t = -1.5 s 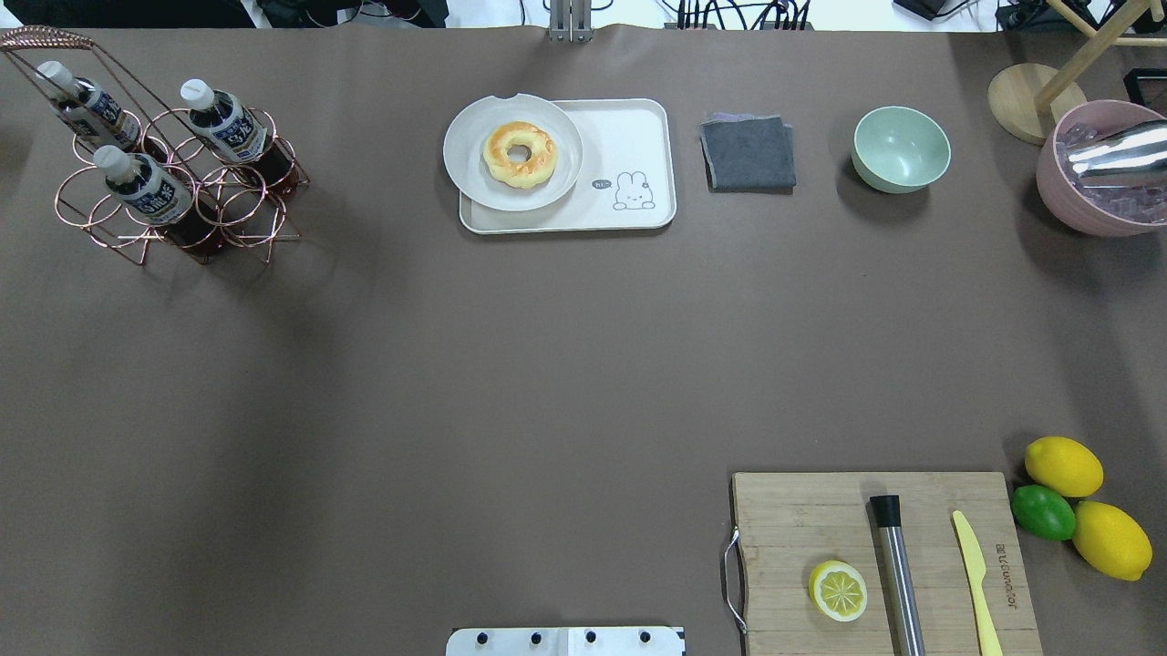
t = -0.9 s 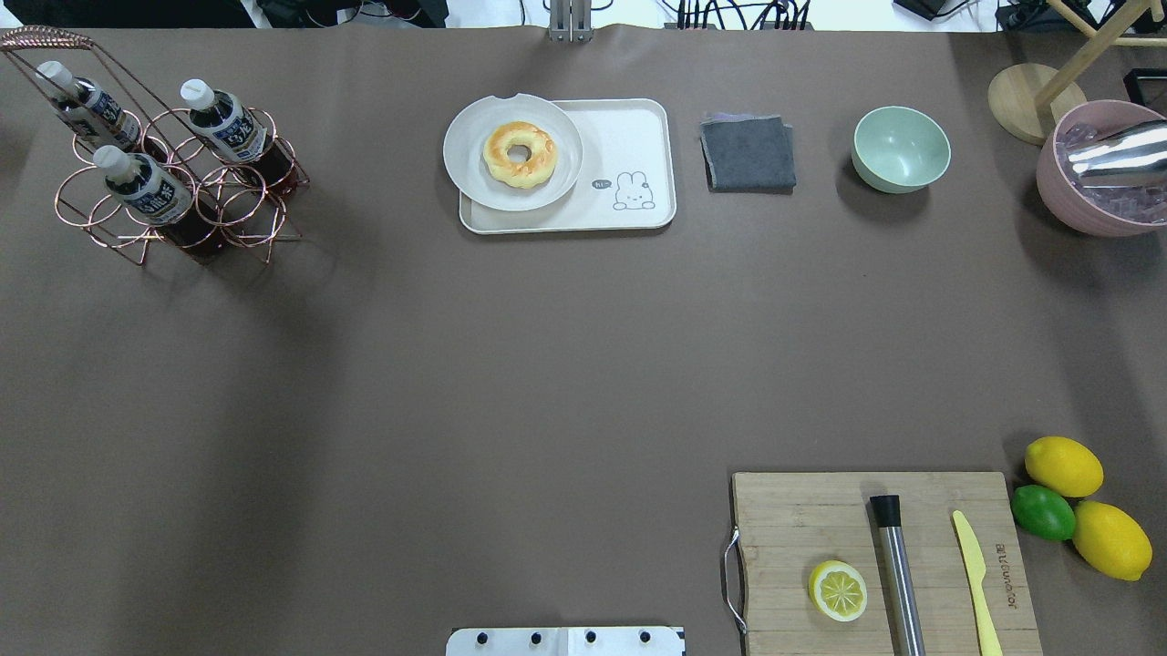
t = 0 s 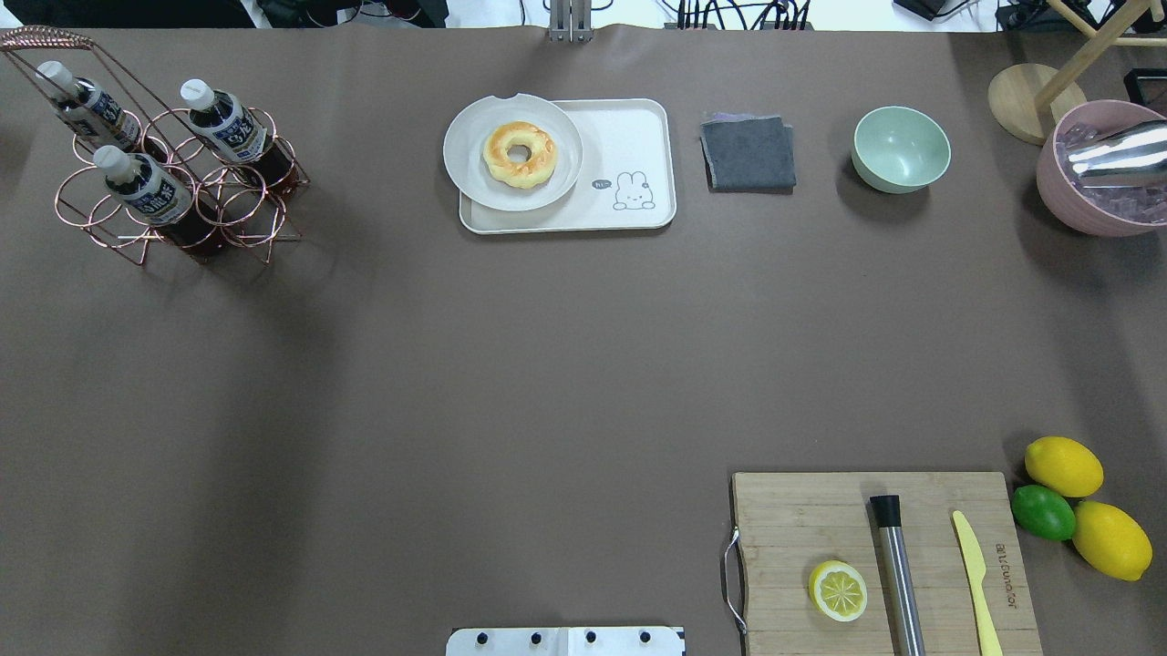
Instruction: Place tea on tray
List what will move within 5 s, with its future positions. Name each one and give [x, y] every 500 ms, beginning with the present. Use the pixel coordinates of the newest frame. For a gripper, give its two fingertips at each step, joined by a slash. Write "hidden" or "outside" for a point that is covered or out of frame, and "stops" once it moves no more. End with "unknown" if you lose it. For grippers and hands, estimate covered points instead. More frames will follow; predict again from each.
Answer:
robot's left gripper: outside outside outside outside outside outside outside/[1, 202] [59, 169]/[127, 180] [87, 168]/[149, 179] [98, 164]/[155, 176] [114, 165]/[146, 171]

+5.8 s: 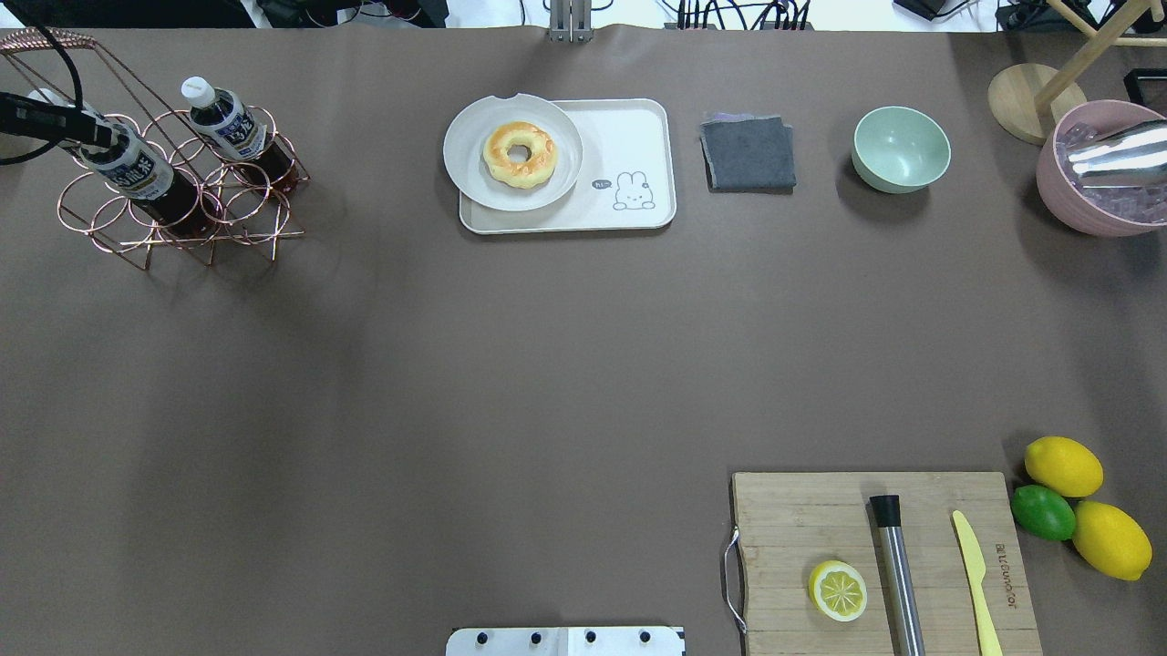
tea bottle with white cap: [146, 177] [133, 169] [172, 169] [345, 237] [515, 351] [559, 387] [560, 395] stops
robot's left gripper: [84, 131]/[110, 136] [28, 96]/[55, 100] [68, 105]/[97, 109] [293, 169]/[325, 173] [498, 321]/[530, 326] [546, 362]/[578, 366] [547, 365]/[579, 369] [530, 365]/[586, 372] [447, 328]/[534, 336] [253, 226]/[343, 221] [103, 177]/[194, 180]
robot's right gripper: outside outside outside outside outside outside outside outside outside [1012, 196]/[1074, 192] [755, 241]/[828, 245]

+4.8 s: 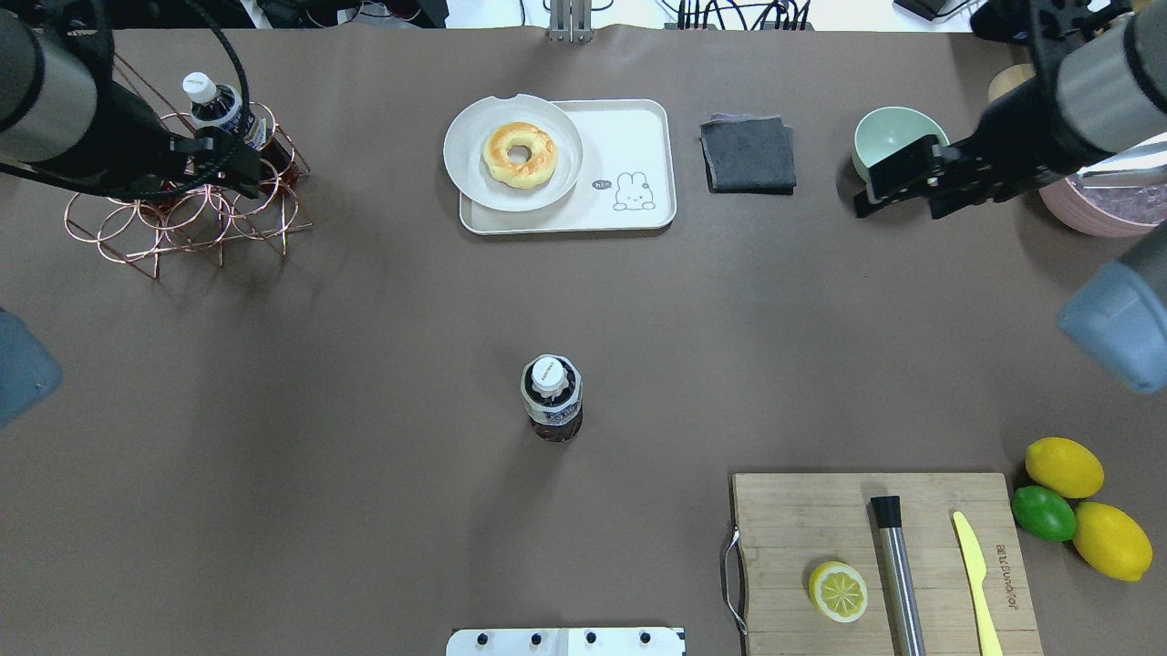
tea bottle with white cap: [552, 397] [552, 397] [552, 397] [552, 397] [551, 393] [549, 389] [574, 305] [601, 158] [637, 135] stops
robot's left gripper: [161, 189]/[253, 188] outside/[86, 185] outside outside outside outside outside outside outside outside outside
robot's right gripper: [846, 212]/[914, 213] [612, 307]/[698, 311] [516, 391]/[609, 395] [495, 376]/[578, 376] [525, 376]/[583, 372] [529, 370]/[562, 368] [567, 258]/[598, 256] [593, 106]/[621, 105] [625, 87]/[650, 85] [621, 88]/[653, 86] [650, 81]/[723, 79]

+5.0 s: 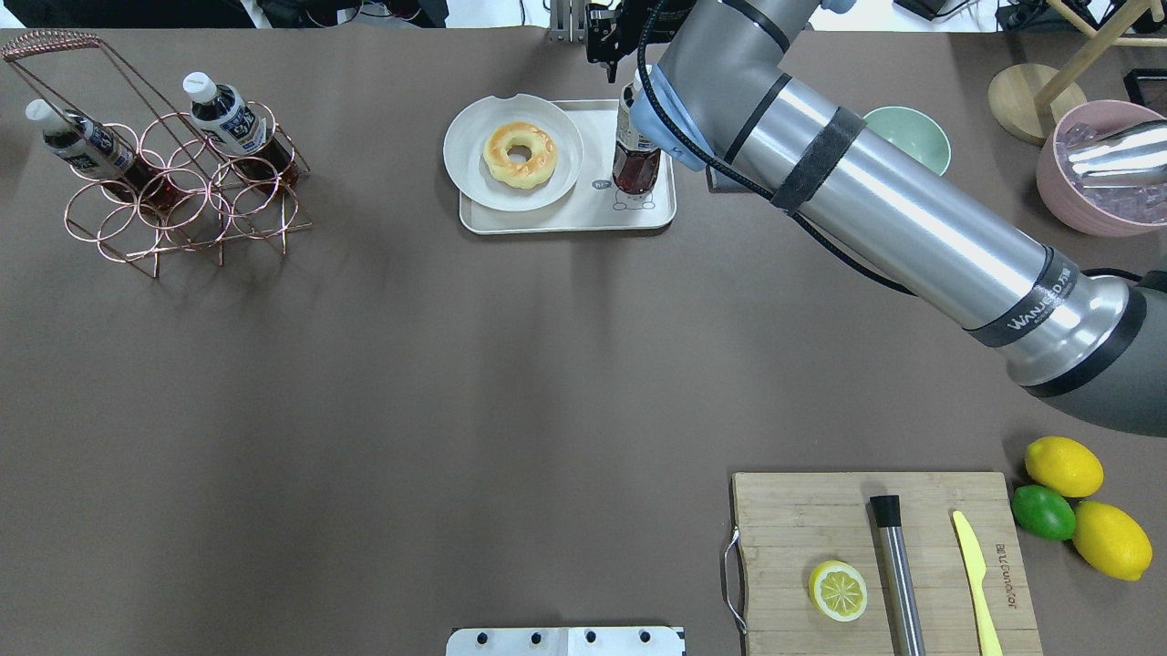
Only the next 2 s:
robot's right gripper: [633, 79]/[705, 76] [873, 143]/[943, 133] [1135, 217]/outside outside outside

